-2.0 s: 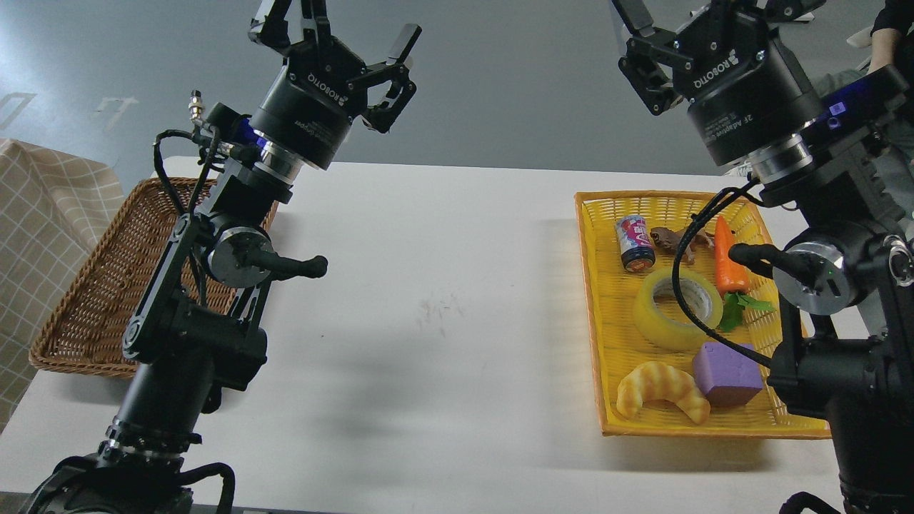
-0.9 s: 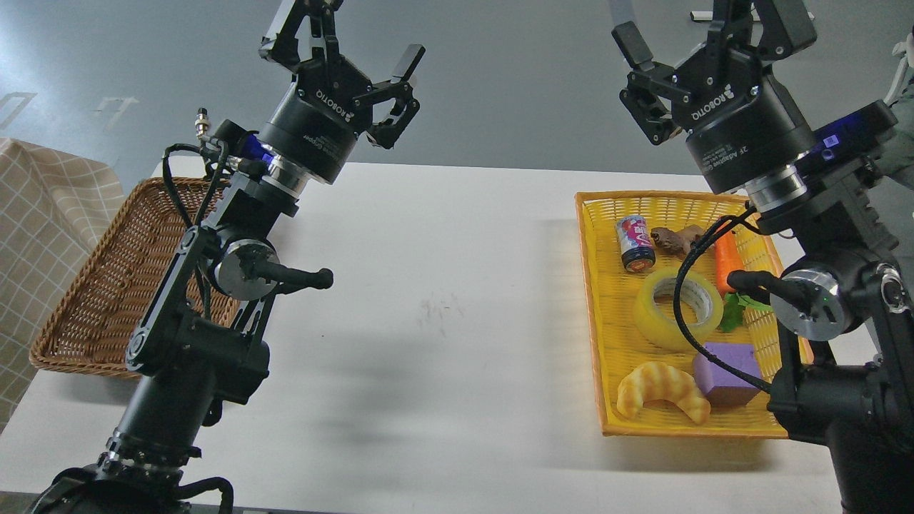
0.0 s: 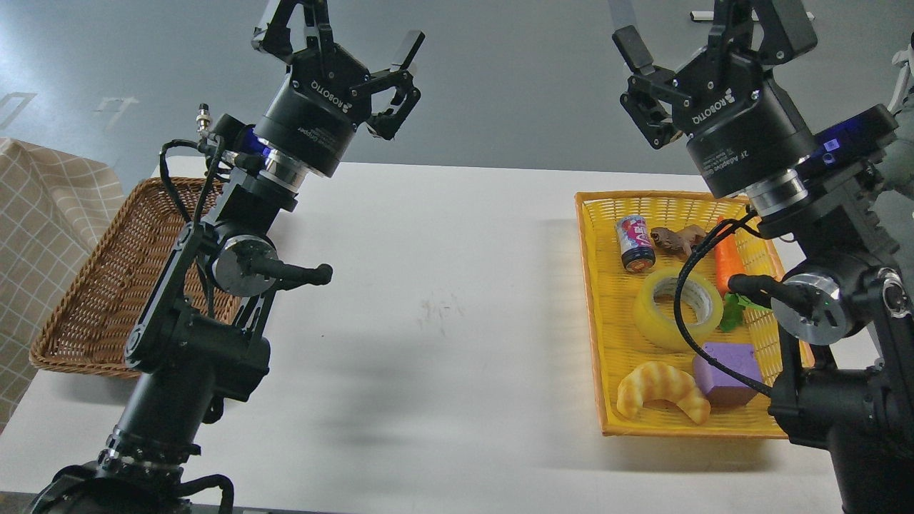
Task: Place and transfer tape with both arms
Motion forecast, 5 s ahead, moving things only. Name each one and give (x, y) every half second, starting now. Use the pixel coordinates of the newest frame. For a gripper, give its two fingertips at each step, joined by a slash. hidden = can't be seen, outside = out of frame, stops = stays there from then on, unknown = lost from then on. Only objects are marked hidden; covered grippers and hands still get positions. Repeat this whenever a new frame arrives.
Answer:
robot's right gripper: outside/(624, 24) outside/(627, 20) outside/(629, 15) outside/(629, 10) outside/(629, 7) outside/(624, 4) outside outside outside outside outside/(683, 5)

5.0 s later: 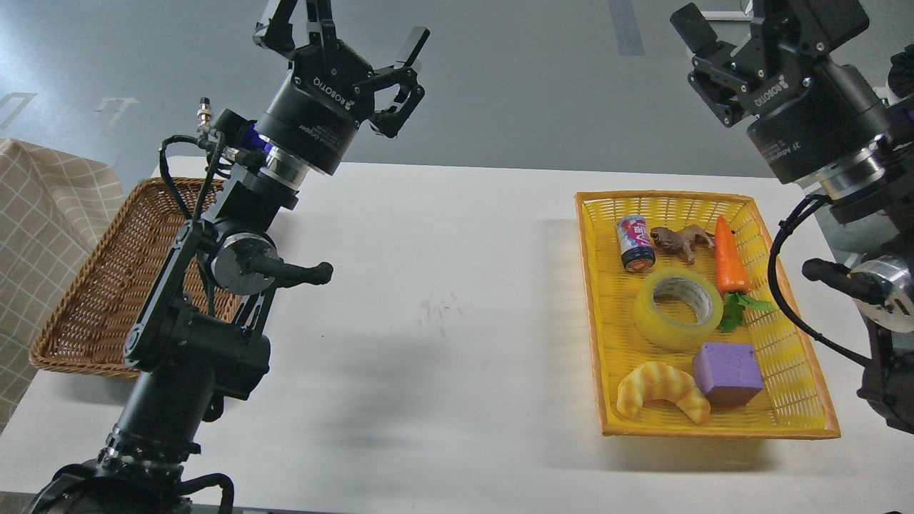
robot's right gripper: outside/(681, 5) outside/(722, 15) outside/(793, 36) (753, 145)/(801, 145) (730, 227)/(780, 223) (710, 270)/(759, 266) (686, 289)/(732, 283) (685, 292)/(721, 287) (681, 299)/(716, 294) (687, 292)/(715, 289) (678, 299)/(702, 296)

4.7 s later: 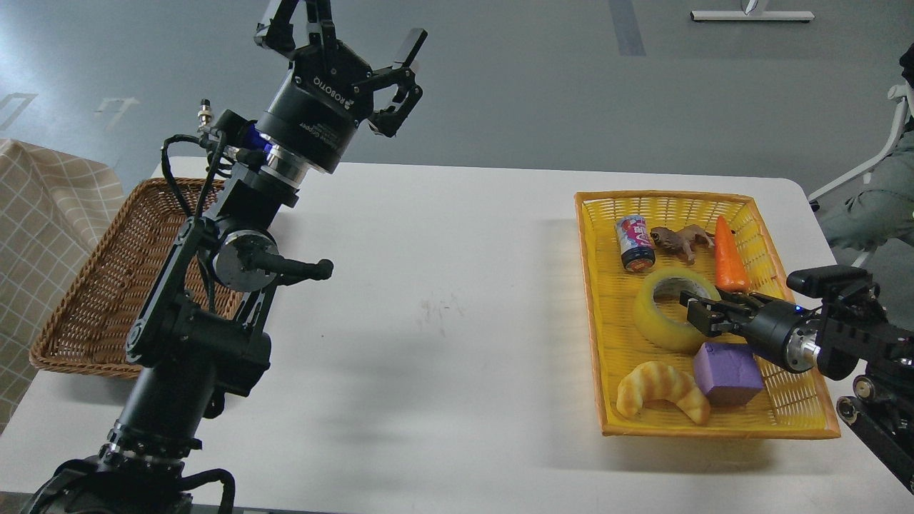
yellow tape roll: (678, 308) (675, 308) (671, 311) (672, 318) (670, 310) (608, 268) (546, 225) (497, 214) (470, 237) (460, 252) (449, 271)
robot's right gripper: (681, 298)/(707, 295) (680, 300)/(704, 297) (679, 298)/(699, 295) (689, 302)/(696, 301) (704, 300)/(710, 299) (702, 192)/(708, 190) (580, 174)/(585, 170) (496, 200)/(501, 196) (483, 217)/(489, 213) (468, 229)/(475, 224) (462, 256)/(469, 250)

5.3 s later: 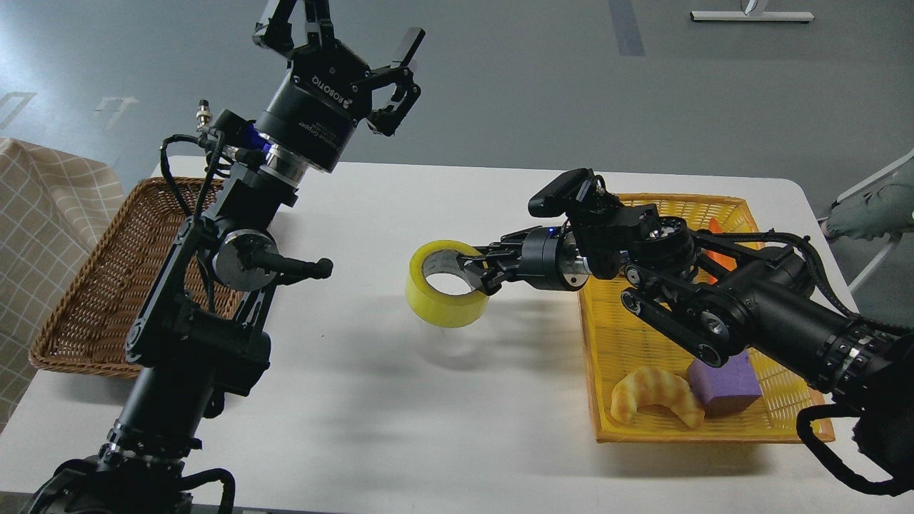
yellow tape roll: (448, 283) (438, 317) stops
robot's left gripper: outside/(413, 26) outside/(412, 25) outside/(410, 25) outside/(412, 40) outside/(412, 51) outside/(409, 52) outside/(395, 26) outside/(385, 28) (487, 100)/(454, 123) (485, 236)/(439, 216) (457, 276)/(414, 249)
robot's right gripper: (459, 266)/(468, 259) (447, 282)/(464, 269) (425, 274)/(466, 249) (451, 132)/(493, 130) outside/(573, 32) outside outside outside outside outside outside

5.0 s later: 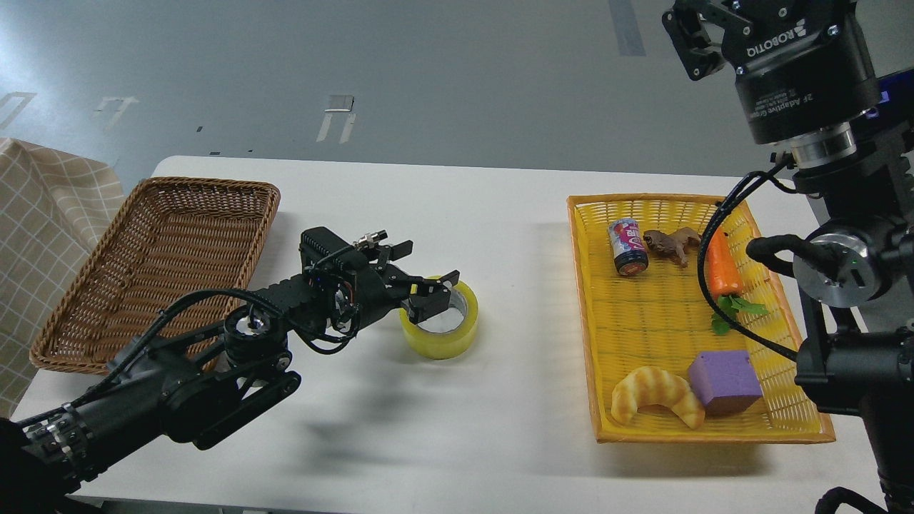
yellow tape roll: (438, 317) (438, 317) (438, 317) (431, 318) (450, 275) (396, 199) (268, 176) (217, 214) (174, 257) (169, 271) (169, 271)
robot's left gripper: (457, 276)/(414, 248) (448, 294)/(409, 268) (440, 300)/(416, 283) (420, 296)/(414, 291) (437, 255)/(431, 250) (387, 171)/(381, 164) (249, 146)/(241, 140) (171, 201)/(163, 196) (149, 236)/(139, 231) (154, 259)/(103, 241) (156, 178)/(100, 175)

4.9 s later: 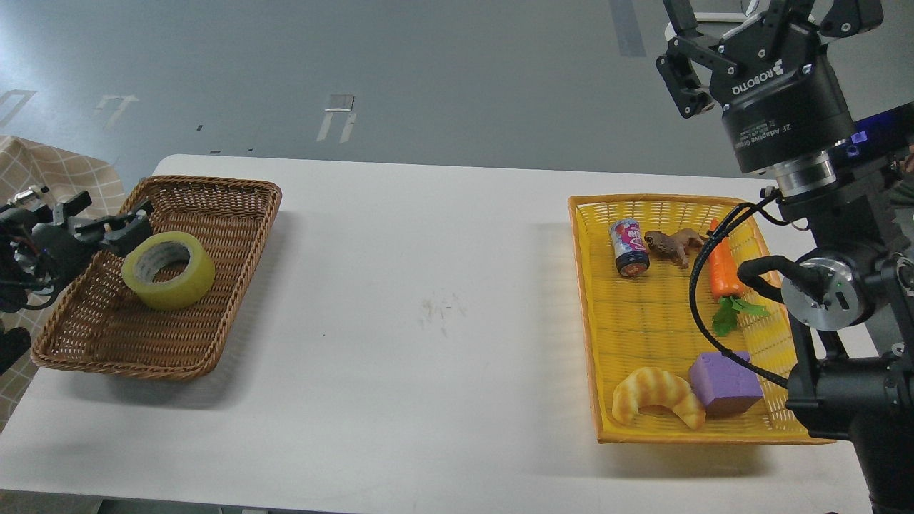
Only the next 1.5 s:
robot's left gripper: (148, 201)/(91, 195) (269, 24)/(232, 45) outside outside

